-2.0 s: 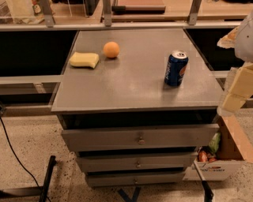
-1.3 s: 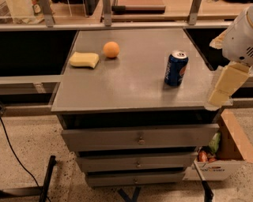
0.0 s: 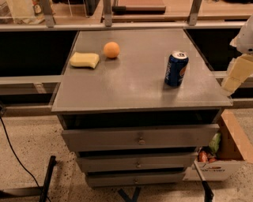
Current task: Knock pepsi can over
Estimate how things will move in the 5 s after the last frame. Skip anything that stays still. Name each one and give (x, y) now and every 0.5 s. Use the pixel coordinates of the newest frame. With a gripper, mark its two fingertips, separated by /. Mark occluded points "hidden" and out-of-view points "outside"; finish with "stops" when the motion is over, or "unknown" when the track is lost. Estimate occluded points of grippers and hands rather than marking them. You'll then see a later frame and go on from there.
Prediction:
robot gripper with yellow fingers: (225, 94)/(231, 44) (223, 97)/(232, 51) (218, 94)/(229, 53) (210, 89)/(221, 51) (203, 83)/(213, 49) (198, 82)/(207, 49) (195, 84)/(200, 51) (189, 87)/(194, 53) (186, 88)/(190, 55) (184, 89)/(188, 57) (181, 90)/(185, 59)

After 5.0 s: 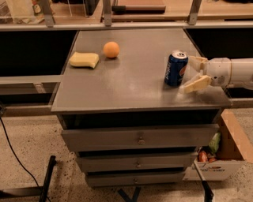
blue pepsi can: (176, 68) (176, 68) (176, 68) (176, 67) (176, 65) (173, 60) (172, 60) (176, 63) (181, 65) (184, 70) (185, 76)
robot gripper with yellow fingers: (181, 90)/(185, 59) (177, 89)/(183, 57) (172, 84)/(179, 58) (168, 77)/(174, 62) (169, 74)/(174, 60) (168, 70)/(170, 57) (169, 71)/(170, 57) (174, 73)/(173, 59) (179, 76)/(178, 61) (184, 81)/(181, 66) (187, 87)/(180, 64)

